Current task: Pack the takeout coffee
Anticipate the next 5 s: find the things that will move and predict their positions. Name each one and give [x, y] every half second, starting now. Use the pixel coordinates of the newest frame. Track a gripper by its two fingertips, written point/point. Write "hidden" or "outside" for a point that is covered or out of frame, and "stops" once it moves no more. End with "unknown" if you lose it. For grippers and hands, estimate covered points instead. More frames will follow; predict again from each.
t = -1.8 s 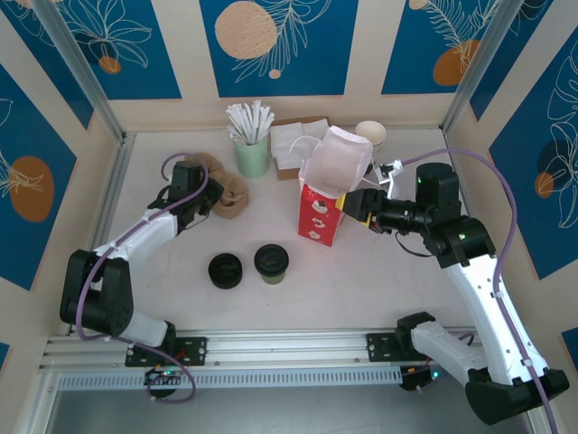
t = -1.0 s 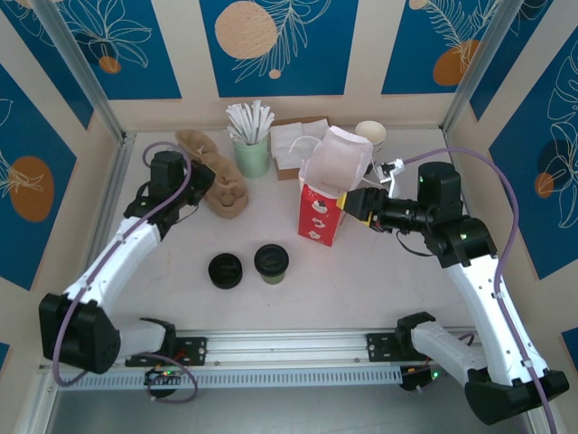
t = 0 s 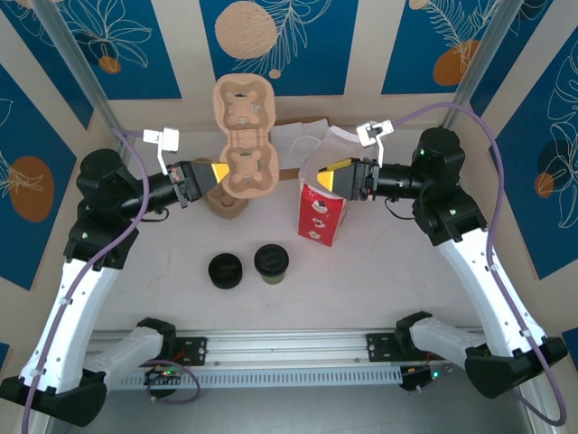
brown pulp cup carrier: [246, 136] [258, 141] [268, 146] [274, 148] [286, 152] [293, 161] [278, 187] [278, 190] [277, 191] [278, 192] [282, 189]
robot's left gripper: [227, 167]/[227, 167] [237, 174]/[237, 174] [242, 178]/[242, 178] [248, 179]/[248, 179] [235, 169]/[242, 180] [238, 163]/[247, 182] [256, 171]/[266, 201] [270, 180]/[276, 207] [279, 182]/[284, 205] [280, 183]/[283, 201] [282, 182]/[286, 197]
robot's right gripper: [318, 177]/[320, 172] [300, 181]/[300, 174] [297, 186]/[296, 179] [294, 186]/[294, 184] [302, 180]/[302, 179] [316, 192]/[316, 192] [302, 212]/[302, 212] [301, 213]/[301, 213] [300, 214]/[300, 214] [300, 214]/[300, 214] [330, 195]/[339, 196]

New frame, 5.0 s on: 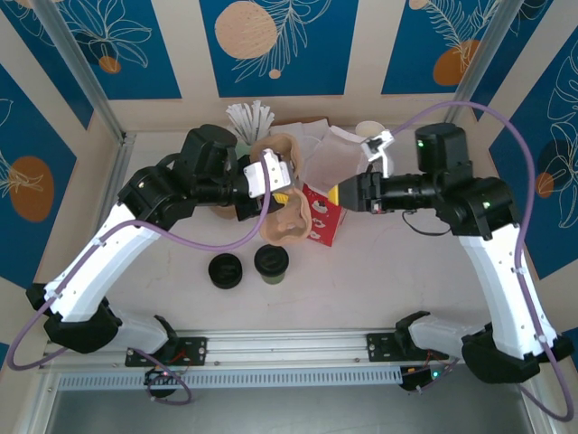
brown pulp cup carrier: [282, 189] [288, 183] [296, 179] [307, 177] [317, 177] [334, 199] [345, 215] [347, 219] [347, 220] [346, 221] [343, 222]
red paper bag: [331, 184] [331, 184] [331, 184] [336, 186] [351, 195] [349, 218] [348, 233] [348, 233] [348, 233] [346, 232] [343, 231]
robot's left gripper: [282, 182]/[286, 197] [285, 174]/[291, 189] [295, 171]/[300, 185] [305, 170]/[311, 183] [317, 170]/[321, 183] [337, 191]/[340, 202] [347, 208]/[349, 218] [348, 217]/[350, 226] [352, 216]/[354, 224] [347, 216]/[349, 225] [343, 216]/[345, 224]
robot's right gripper: [329, 196]/[338, 197] [359, 173]/[377, 180] [357, 167]/[374, 174] [362, 174]/[363, 174] [373, 184]/[374, 184] [373, 215]/[373, 215] [376, 220]/[377, 220] [374, 220]/[375, 220] [374, 220]/[375, 220] [372, 219]/[373, 219] [368, 221]/[369, 221]

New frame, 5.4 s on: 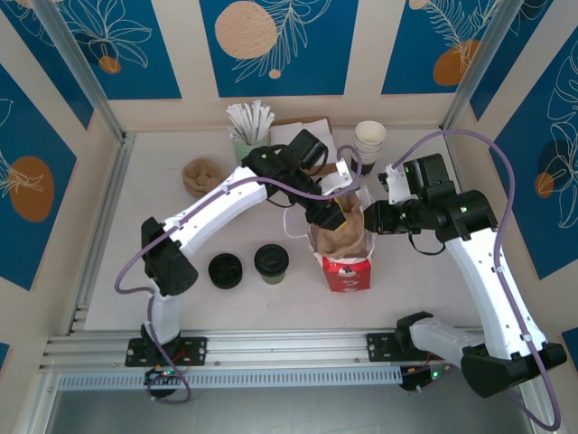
brown pulp cup carrier: [340, 223] [345, 215] [343, 209] [342, 208] [343, 207] [343, 206] [342, 211] [341, 212] [342, 216] [344, 218] [345, 220]
robot's left gripper: [342, 218]/[345, 225] [343, 211]/[347, 218] [341, 203]/[346, 210] [341, 202]/[346, 208] [342, 201]/[347, 207] [341, 199]/[347, 205] [340, 203]/[346, 210] [340, 202]/[346, 210] [341, 209]/[346, 217] [342, 213]/[347, 221] [344, 215]/[349, 223]
robot's right gripper: [365, 220]/[373, 219] [382, 209]/[394, 212] [370, 248]/[378, 255] [366, 243]/[372, 250] [366, 236]/[370, 240] [370, 242]/[370, 243] stops

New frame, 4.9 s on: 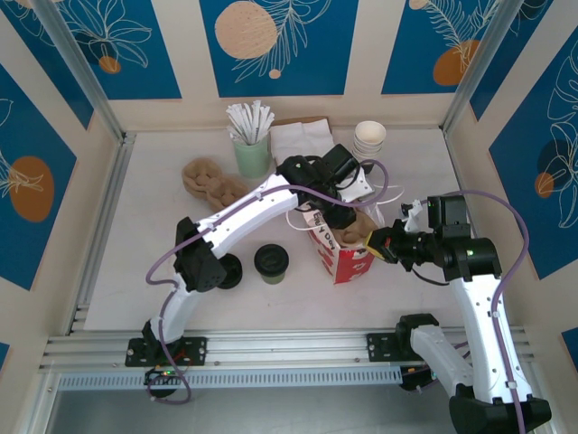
brown pulp cup carrier: [345, 219] [344, 223] [343, 228] [341, 231] [341, 231] [342, 231] [345, 230] stops
red paper bag: [344, 225] [343, 228] [342, 230] [341, 231] [341, 231] [342, 231] [348, 227] [354, 224] [357, 220] stops
robot's left gripper: [344, 214]/[348, 222] [343, 220]/[348, 228] [341, 231]/[345, 239] [338, 234]/[343, 241] [338, 238]/[343, 245] [336, 233]/[348, 248] [344, 217]/[359, 237] [350, 206]/[365, 226] [350, 176]/[369, 196] [318, 183]/[339, 203] [261, 192]/[288, 210]
robot's right gripper: [365, 242]/[366, 243] [366, 245]/[366, 245] [367, 245]/[367, 245] [367, 245]/[367, 245] [367, 245]/[367, 246] [368, 245]/[368, 246] [371, 244]/[371, 245] [374, 239]/[374, 240] [370, 233]/[371, 235] [372, 228]/[378, 237] [389, 213]/[399, 219]

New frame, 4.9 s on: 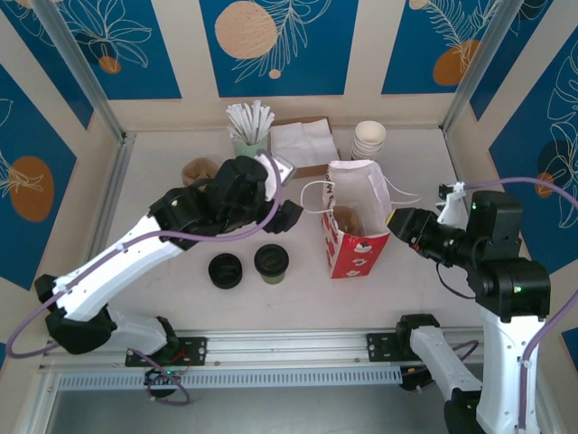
brown pulp cup carrier: [347, 229] [347, 229] [347, 229] [346, 229] [339, 230] [325, 232] [331, 238] [342, 246] stops
red paper bag: [357, 218] [357, 218] [357, 218] [355, 218] [347, 219] [336, 223] [339, 229] [345, 235] stops
robot's left gripper: [271, 188]/[297, 206] [232, 215]/[261, 231] [233, 223]/[261, 238] [236, 218]/[266, 234] [232, 196]/[267, 211] [218, 181]/[254, 190] [223, 195]/[256, 206] [237, 203]/[266, 211] [250, 228]/[282, 240] [254, 243]/[285, 253] [252, 252]/[283, 260]
robot's right gripper: [388, 217]/[398, 224] [392, 188]/[404, 196] [379, 170]/[394, 175] [373, 172]/[388, 175] [369, 180]/[370, 180] [361, 187]/[362, 187] [366, 189]/[367, 190] [379, 196]/[380, 197] [381, 208]/[381, 208] stops

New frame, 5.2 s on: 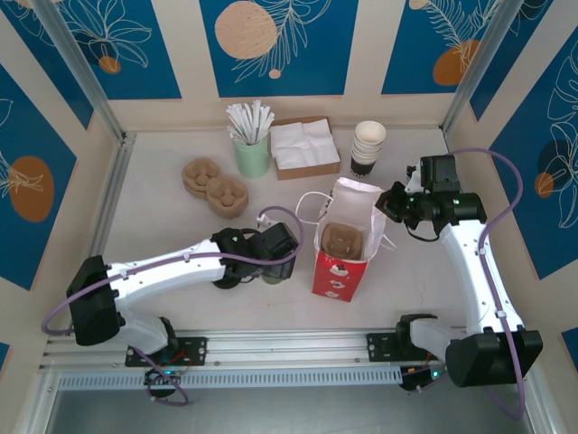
brown pulp cup carrier: [341, 247] [341, 247] [341, 247] [340, 247] [340, 247] [349, 249] [343, 248] [325, 248] [307, 248] stops
red paper bag: [348, 238] [348, 238] [347, 237] [347, 237] [347, 237] [350, 239] [347, 238] [326, 238] [306, 238] stops
green coffee cup with black lid: [272, 263] [272, 263] [272, 263] [273, 263] [274, 262] [271, 261] [267, 220] [279, 207] [290, 193] [305, 210] [312, 219]
robot's left gripper: [254, 254]/[285, 262] [257, 255]/[284, 262] [258, 257]/[284, 264] [259, 258]/[285, 264] [262, 257]/[285, 263] [258, 254]/[281, 260] [248, 214]/[274, 221] [244, 189]/[271, 198] [266, 186]/[292, 197] [287, 200]/[312, 212] [297, 210]/[321, 221]
robot's right gripper: [378, 205]/[379, 205] [378, 205]/[379, 205] [378, 204]/[379, 205] [378, 204]/[379, 204] [378, 204]/[379, 205] [384, 204]/[385, 204] [384, 207]/[384, 208] [364, 210]/[365, 211] [341, 208]/[342, 209] [342, 201]/[350, 211] [365, 174]/[377, 181]

